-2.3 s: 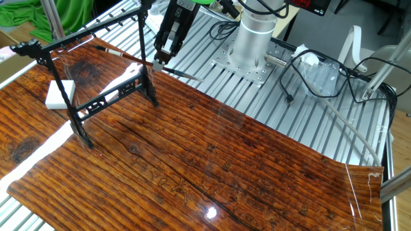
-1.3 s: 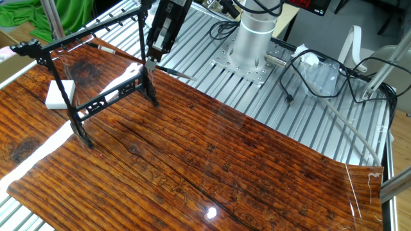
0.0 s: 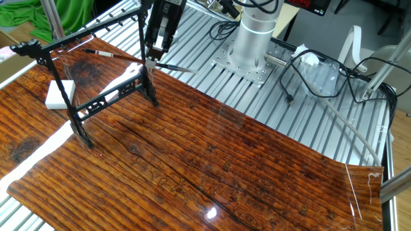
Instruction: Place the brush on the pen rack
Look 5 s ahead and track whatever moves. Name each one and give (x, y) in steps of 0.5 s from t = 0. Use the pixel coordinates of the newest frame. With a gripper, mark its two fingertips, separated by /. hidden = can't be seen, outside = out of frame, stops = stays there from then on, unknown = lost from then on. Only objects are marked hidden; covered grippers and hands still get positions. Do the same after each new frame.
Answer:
calligraphy brush with brown handle: (141, 61) (142, 60) (143, 60) (143, 59) (144, 58) (143, 57) (142, 59) (141, 59) (136, 60) (133, 60) (130, 60)
gripper: (148, 65)/(149, 63) (148, 64)/(149, 63) (148, 64)/(149, 62) (149, 62)/(150, 60) (148, 61)/(149, 60) (146, 62)/(147, 61) (144, 62)/(145, 61) (143, 62)/(144, 61) (136, 64)/(137, 63) (135, 63)/(136, 62) (131, 65)/(132, 64)

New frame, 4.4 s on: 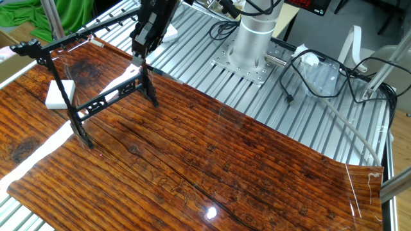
calligraphy brush with brown handle: (134, 60) (131, 60) (129, 63) (127, 64) (126, 65) (124, 68) (124, 71) (124, 73) (124, 74) (123, 76) (121, 77)
gripper: (135, 63)/(136, 62) (133, 64)/(134, 63) (131, 67)/(133, 65) (130, 69)/(131, 68) (129, 70)/(131, 69) (129, 73)/(130, 72) (128, 76)/(129, 74) (128, 78)/(129, 77) (128, 80)/(129, 79) (128, 81)/(129, 79) (124, 81)/(125, 80)

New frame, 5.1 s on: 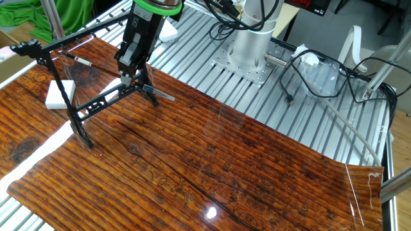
calligraphy brush with brown handle: (120, 77) (120, 77) (119, 77) (119, 78) (118, 76) (117, 74) (116, 73) (115, 73) (114, 73) (111, 85) (102, 144)

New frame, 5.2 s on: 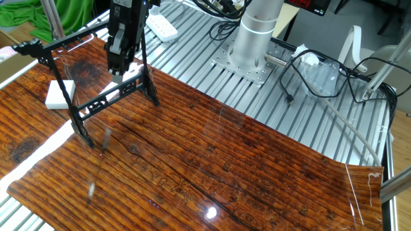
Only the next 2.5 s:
calligraphy brush with brown handle: (98, 167) (121, 171) (131, 174) stops
gripper: (117, 80)/(121, 74) (116, 83)/(122, 72) (118, 85)/(122, 74) (123, 91)/(123, 79) (128, 101)/(124, 90) (134, 111)/(127, 100)

